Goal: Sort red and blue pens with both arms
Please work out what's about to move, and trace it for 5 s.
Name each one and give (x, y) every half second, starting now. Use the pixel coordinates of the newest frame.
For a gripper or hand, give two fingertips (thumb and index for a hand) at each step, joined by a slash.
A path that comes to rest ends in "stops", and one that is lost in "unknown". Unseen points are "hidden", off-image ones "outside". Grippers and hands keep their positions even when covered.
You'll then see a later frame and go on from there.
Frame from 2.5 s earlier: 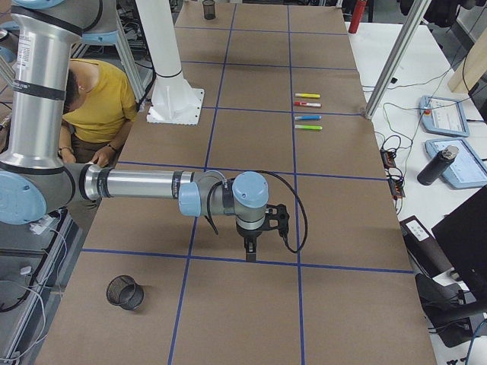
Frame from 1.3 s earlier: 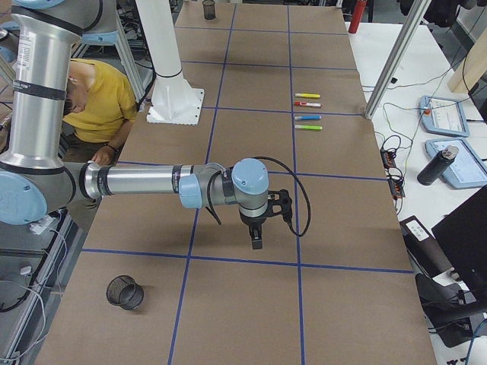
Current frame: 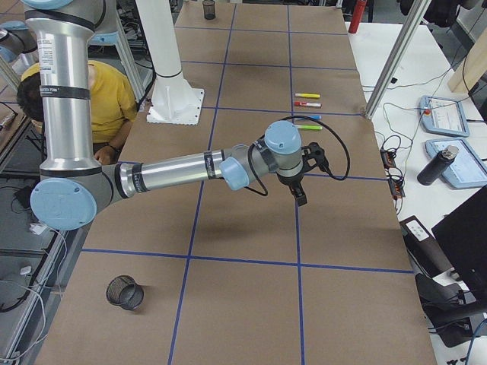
hand on the left: outside (44, 128)/(29, 123) (51, 137)/(38, 135) (61, 152)/(52, 154) (70, 163)/(65, 169) (63, 133)/(59, 138) (69, 141)/(65, 147) (75, 150)/(71, 157) (82, 159)/(78, 166) stops
robot's left gripper: outside/(282, 2) (291, 18)/(286, 21) (295, 44)/(290, 47) (299, 68)/(295, 74) (305, 83)/(302, 91) (304, 95)/(301, 104) (299, 103)/(297, 109) (303, 99)/(302, 106) (304, 98)/(303, 104) (302, 99)/(300, 105) (300, 101)/(299, 106)
robot's right gripper: (289, 179)/(300, 201) (293, 159)/(304, 179) (295, 148)/(305, 167) stops

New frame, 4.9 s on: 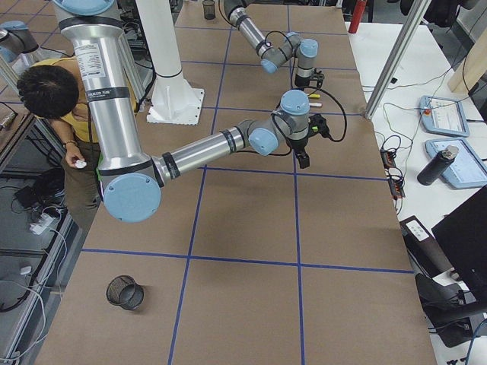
red and white pen: (307, 104) (307, 104) (308, 104) (309, 104) (303, 92) (292, 66) (280, 34) hidden hidden hidden hidden
hand on the left: (83, 160)/(79, 167) (81, 159)/(76, 166) (81, 155)/(77, 162) (84, 148)/(80, 156) (85, 146)/(82, 155) (86, 147)/(82, 155) (86, 148)/(83, 156) (86, 150)/(83, 157) (87, 152)/(83, 159) stops
hand on the right: outside (84, 139)/(92, 148) (85, 141)/(93, 149) (87, 145)/(94, 151) (88, 146)/(95, 153) (90, 148)/(95, 154) (90, 150)/(95, 156) (92, 152)/(96, 158) (93, 155)/(97, 160) stops
robot's left gripper: (300, 101)/(299, 106) (299, 101)/(298, 106) (298, 103)/(297, 105) (299, 102)/(298, 104) (294, 94)/(293, 95) (281, 70)/(280, 71) (269, 36)/(268, 37) (266, 6)/(265, 7) outside outside outside

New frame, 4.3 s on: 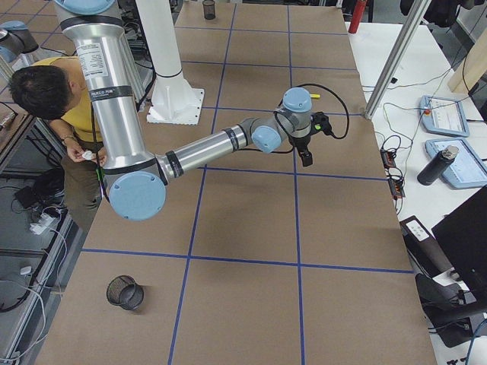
reacher stick with green handle: (103, 205) (103, 205) (103, 205) (103, 205) (103, 207) (102, 209) (88, 212) (69, 217) (66, 218) (68, 219) (72, 219)
hand on the left: (87, 154)/(83, 160) (87, 154)/(83, 161) (89, 156)/(86, 165) (94, 162)/(92, 173) (97, 163)/(95, 176) (98, 162)/(96, 174) (91, 162)/(88, 174) (80, 163)/(76, 175) stops
robot's left gripper: outside outside outside outside outside outside outside (204, 2)/(207, 2) (202, 1)/outside outside outside

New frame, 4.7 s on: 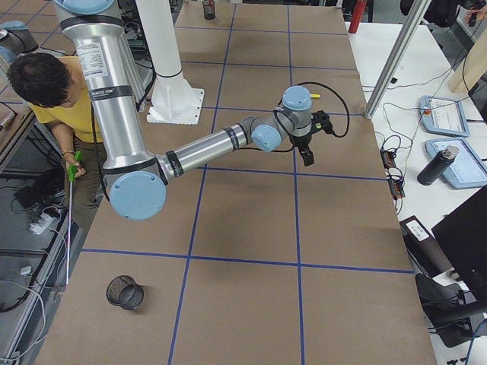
reacher stick with green handle: (69, 219) (74, 218) (79, 218) (78, 218) (71, 220) (65, 221) (62, 221) stops
robot's right gripper: (298, 147)/(307, 164) (298, 148)/(307, 165) (298, 149)/(307, 167) (298, 147)/(306, 166) (297, 133)/(303, 151) (298, 117)/(301, 132) (301, 100)/(303, 112) (298, 101)/(300, 113) (296, 108)/(298, 119) (296, 115)/(297, 121) (296, 117)/(297, 121)

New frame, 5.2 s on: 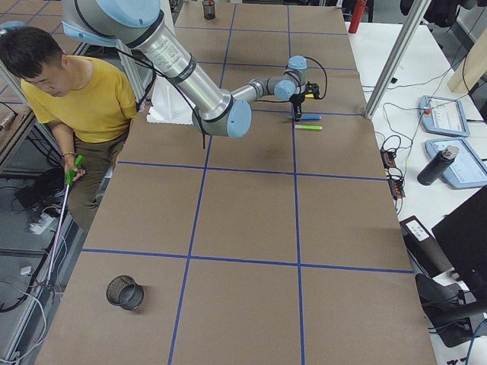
blue pen: (307, 118) (310, 113) (312, 109) (318, 106) (326, 112) (324, 135) (301, 170) (279, 206) (248, 231) (208, 245) (169, 258)
reacher stick with green handle: (59, 222) (59, 223) (58, 223) (57, 224) (59, 224) (67, 223) (70, 222) (74, 221) (75, 221) hidden hidden
robot's right gripper: (296, 117)/(297, 121) (297, 117)/(297, 119) (299, 112)/(300, 114) (305, 102)/(305, 105) (314, 110)/(314, 112) (313, 131)/(312, 134) (295, 163)/(294, 166) (271, 201)/(270, 205) (225, 240)/(225, 245) (178, 251)/(176, 256) (149, 249)/(146, 253)

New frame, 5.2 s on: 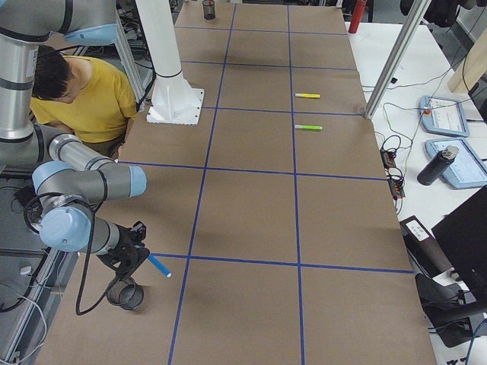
blue pen: (156, 262) (138, 253) (131, 262) (126, 272) (120, 282) (122, 289) (123, 291) (123, 291) hidden hidden (123, 291)
reacher stick with green handle: hidden (70, 209) (74, 212) (78, 216) (83, 220) (80, 219) (79, 219) (79, 219) (79, 215) stops
robot's right gripper: (143, 244)/(140, 249) (130, 231)/(126, 234) (123, 235)/(119, 237) (114, 244)/(109, 246) (113, 260)/(109, 263) (115, 262)/(106, 266) (121, 261)/(98, 277) (138, 271)/(118, 296) (175, 274)/(161, 306) (222, 253)/(216, 283) (267, 225)/(266, 252)

